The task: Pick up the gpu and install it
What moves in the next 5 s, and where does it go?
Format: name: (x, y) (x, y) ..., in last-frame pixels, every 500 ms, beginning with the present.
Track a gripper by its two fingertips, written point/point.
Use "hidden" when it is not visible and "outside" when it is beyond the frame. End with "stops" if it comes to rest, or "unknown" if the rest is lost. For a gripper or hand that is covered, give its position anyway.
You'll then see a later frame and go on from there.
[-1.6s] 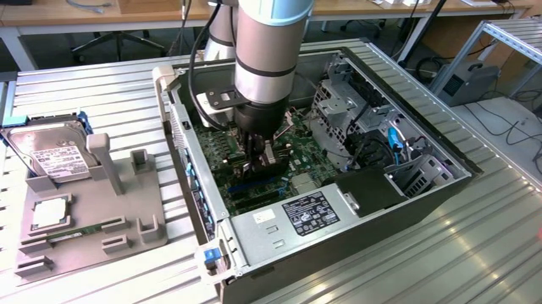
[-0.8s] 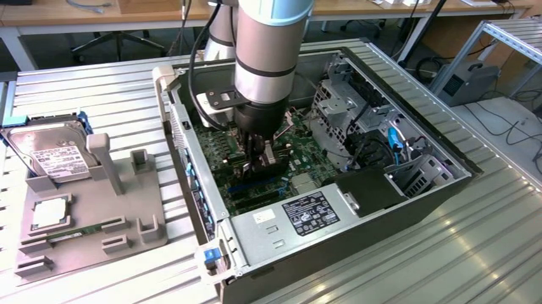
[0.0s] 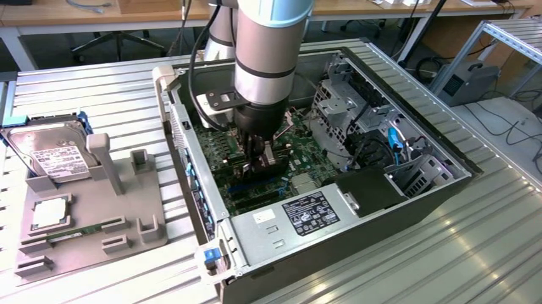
gripper: (249, 167)/(253, 174) (249, 167)/(253, 174) (248, 164)/(254, 177) (248, 158)/(255, 171) (248, 151)/(255, 164) (255, 152)/(258, 158) (266, 152)/(266, 152) (269, 151)/(269, 151) (269, 151)/(269, 151) (269, 151)/(269, 151) (260, 153)/(260, 154)

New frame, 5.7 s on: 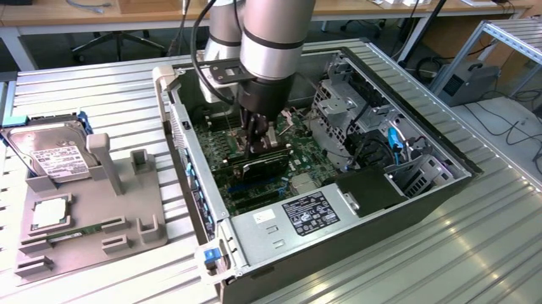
gripper: (252, 156)/(252, 156) (247, 157)/(248, 157) (244, 158)/(244, 158) (242, 160)/(243, 160) (239, 161)/(239, 162) (238, 162)/(238, 163) stops

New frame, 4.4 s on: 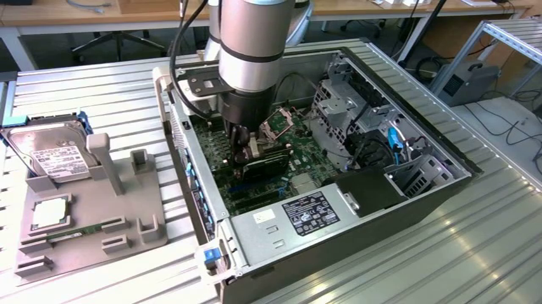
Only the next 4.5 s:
gripper: (236, 165)/(236, 165) (236, 166)/(236, 166) (236, 167)/(236, 167) (237, 168)/(237, 168) (237, 169)/(237, 169) (240, 167)/(240, 167) (243, 164)/(243, 164) (251, 162)/(251, 162) (255, 161)/(255, 161) (268, 157)/(268, 157)

